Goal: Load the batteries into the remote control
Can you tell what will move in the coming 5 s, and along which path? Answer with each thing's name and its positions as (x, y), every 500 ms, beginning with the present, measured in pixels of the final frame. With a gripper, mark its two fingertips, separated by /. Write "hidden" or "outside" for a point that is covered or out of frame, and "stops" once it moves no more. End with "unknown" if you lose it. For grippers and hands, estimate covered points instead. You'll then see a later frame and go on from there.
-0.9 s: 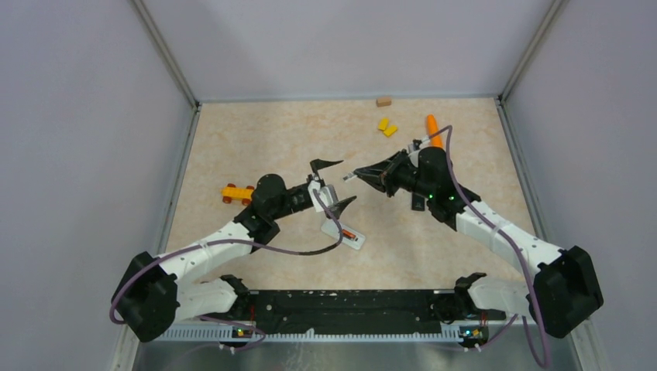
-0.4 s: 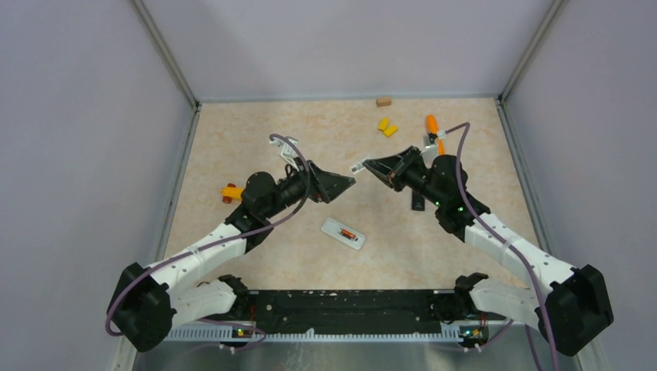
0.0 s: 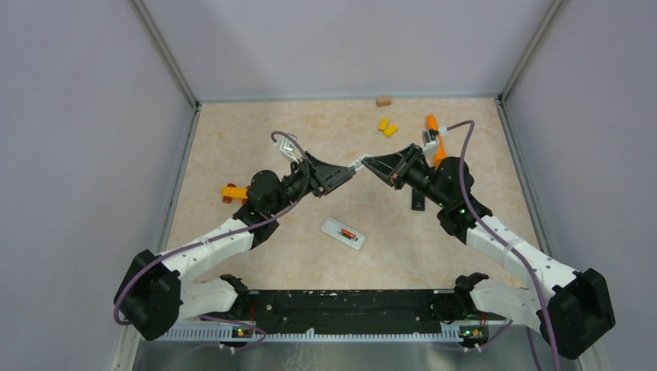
white battery cover: (359, 163) (358, 167) (355, 188) (353, 202) (352, 204) (354, 205) (357, 215) (356, 230) (350, 232) stops
robot's left gripper: (351, 173)/(354, 169) (355, 167)/(355, 167) (350, 185)/(350, 185) (350, 201)/(350, 201) (350, 203)/(350, 203) (350, 201)/(351, 202) (312, 191)/(332, 190) (307, 217)/(324, 214) (315, 223)/(328, 219) (319, 222)/(328, 220) (321, 225)/(329, 223)
robot's right gripper: (364, 160)/(364, 160) (362, 164)/(363, 165) (359, 184)/(371, 184) (362, 197)/(365, 196) (360, 202)/(363, 201) (360, 203)/(360, 203) (371, 220)/(371, 221) (359, 230)/(359, 230) (356, 232)/(356, 232) stops

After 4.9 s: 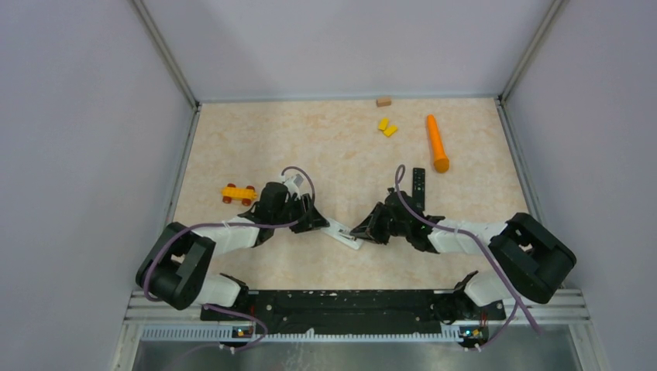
white remote control: (342, 234) (342, 234) (342, 234) (342, 234) (342, 234) (342, 234) (342, 225) (348, 208) (370, 197) (375, 192) (375, 192)
white battery cover: (348, 236) (347, 236) (347, 236) (347, 236) (347, 236) (347, 236) hidden hidden hidden (376, 196) (376, 196)
robot's left gripper: (321, 225)/(329, 223) (320, 226)/(328, 223) (318, 225)/(326, 222) (318, 225)/(326, 223) (305, 212)/(323, 207) (253, 194)/(279, 184) (245, 200)/(271, 188) (251, 200)/(277, 190) (257, 203)/(282, 194) (261, 201)/(287, 193) (247, 192)/(275, 185)
robot's right gripper: (352, 233)/(354, 234) (352, 232)/(358, 238) (356, 233)/(358, 235) (351, 236)/(351, 236) (334, 215)/(355, 217) (338, 242)/(358, 224) (344, 240)/(355, 229) (348, 215)/(361, 210) (369, 199)/(384, 200) (366, 191)/(392, 193) (418, 165)/(449, 171)

